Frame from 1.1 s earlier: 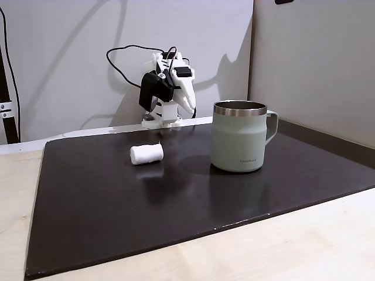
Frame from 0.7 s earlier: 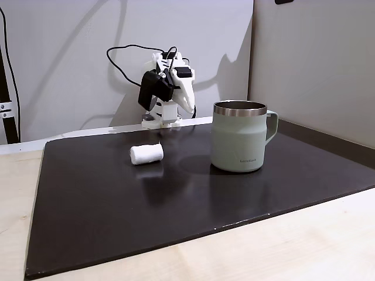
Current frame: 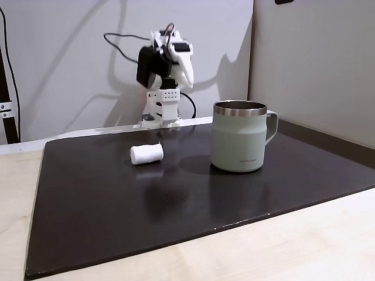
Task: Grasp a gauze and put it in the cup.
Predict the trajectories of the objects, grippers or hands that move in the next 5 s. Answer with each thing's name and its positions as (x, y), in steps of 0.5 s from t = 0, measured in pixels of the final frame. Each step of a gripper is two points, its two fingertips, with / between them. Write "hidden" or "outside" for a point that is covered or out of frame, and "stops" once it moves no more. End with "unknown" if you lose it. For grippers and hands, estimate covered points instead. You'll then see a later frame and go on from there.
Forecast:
white gauze roll: (146, 154) (146, 154) (146, 154) (146, 154) (146, 154) (147, 154) (147, 155) (147, 148) (150, 108) (171, 64) (200, 65)
white robot gripper: (192, 84)/(190, 88) (172, 60)/(171, 64) (163, 70)/(162, 73) (147, 95)/(148, 97) (137, 133)/(138, 131) (141, 155)/(142, 149) (145, 169)/(144, 157) (145, 157)/(144, 152) (147, 116)/(148, 113) (169, 70)/(167, 70) (200, 70)/(195, 71)

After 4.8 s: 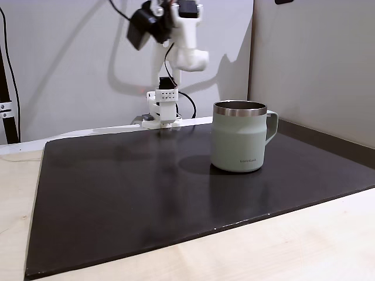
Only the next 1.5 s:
white gauze roll: (192, 60) (212, 72) (233, 84) (242, 94)
white robot gripper: (191, 64)/(187, 66) (212, 77)/(207, 78) (234, 90)/(227, 90) (245, 90)/(233, 93)

